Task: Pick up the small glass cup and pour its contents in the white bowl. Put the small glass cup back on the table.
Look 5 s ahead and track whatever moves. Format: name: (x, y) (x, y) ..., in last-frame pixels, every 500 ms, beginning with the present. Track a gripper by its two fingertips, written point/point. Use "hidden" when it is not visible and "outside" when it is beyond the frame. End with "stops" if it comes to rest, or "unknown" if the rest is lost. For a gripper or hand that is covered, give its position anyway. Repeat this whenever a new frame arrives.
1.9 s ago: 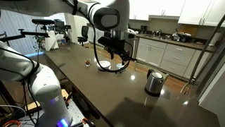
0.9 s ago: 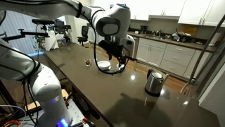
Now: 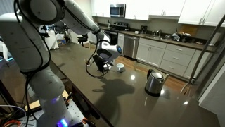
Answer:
gripper: (97, 71)/(93, 63) (89, 69)/(86, 61) (89, 69)/(86, 61) (84, 67)/(84, 59) (86, 67)/(87, 59) (83, 66)/(87, 59) (82, 66)/(86, 59) (79, 65)/(84, 60) (73, 64)/(79, 60) (77, 66)/(83, 63) (78, 65)/(84, 62)

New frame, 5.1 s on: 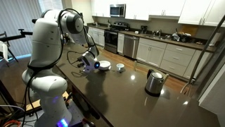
gripper: (78, 65)/(85, 62) (79, 64)/(85, 61) (81, 66)/(87, 63) (83, 63)/(89, 60) (86, 63)/(92, 61) (85, 63)/(92, 61) (85, 62)/(92, 59) (86, 62)/(92, 60) (87, 61)/(93, 60) (88, 61)/(94, 60) (87, 60)/(93, 58)

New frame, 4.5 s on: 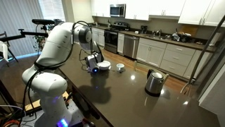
gripper: (88, 61)/(94, 60) (86, 59)/(93, 58) (86, 60)/(92, 58) (86, 60)/(91, 59) (86, 60)/(91, 59) (85, 60)/(91, 59) (85, 60)/(90, 58) (84, 60)/(90, 58) (85, 60)/(90, 59) (85, 59)/(90, 58) (85, 59)/(90, 57)

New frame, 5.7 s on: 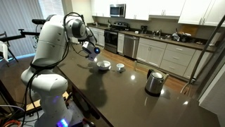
small glass cup: hidden hidden hidden hidden (100, 57) (101, 58) (101, 60) (101, 61) (102, 61) (104, 61) (105, 62)
small brown snack pieces: hidden hidden hidden hidden (101, 58) (101, 59) (101, 61) (102, 61) (103, 62) (105, 62) (105, 62)
gripper: (87, 57)/(92, 55) (88, 58)/(93, 56) (91, 57)/(96, 55) (94, 57)/(100, 54) (97, 58)/(102, 56) (98, 59)/(103, 57) (98, 62)/(104, 59) (99, 63)/(104, 60) (100, 63)/(105, 59) (102, 64)/(107, 60) (103, 65)/(107, 60)

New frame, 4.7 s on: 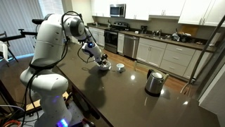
small glass cup: (104, 62) (105, 61) (105, 62) (105, 62) (104, 62) (105, 62) (106, 61) (105, 60) (105, 58) stops
small brown snack pieces: (105, 62) (105, 62) (105, 62) (105, 62) (105, 62) (105, 62) (106, 62) (105, 60) (105, 58) stops
gripper: (103, 64)/(107, 60) (104, 65)/(107, 60) (104, 65)/(107, 60) (104, 65)/(107, 60) (103, 65)/(105, 60) (104, 66)/(106, 60) (105, 65)/(108, 60) (104, 64)/(106, 58) (105, 61)/(107, 55) stops

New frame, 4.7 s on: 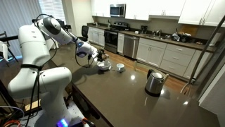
small glass cup: (105, 57) (105, 57) (105, 57) (105, 57) (106, 58) (107, 58) (108, 56) (108, 55) (108, 54) (109, 53) (108, 51)
small brown snack pieces: (105, 58) (105, 58) (105, 58) (105, 58) (104, 60) (103, 63) (103, 66) stops
gripper: (105, 60)/(106, 55) (105, 60)/(106, 55) (105, 61)/(106, 55) (105, 61)/(106, 55) (106, 62)/(107, 56) (108, 62)/(109, 56) (109, 60)/(109, 54) (108, 59)/(108, 53) (109, 58)/(109, 53) (109, 57)/(109, 51) (109, 55)/(109, 49)

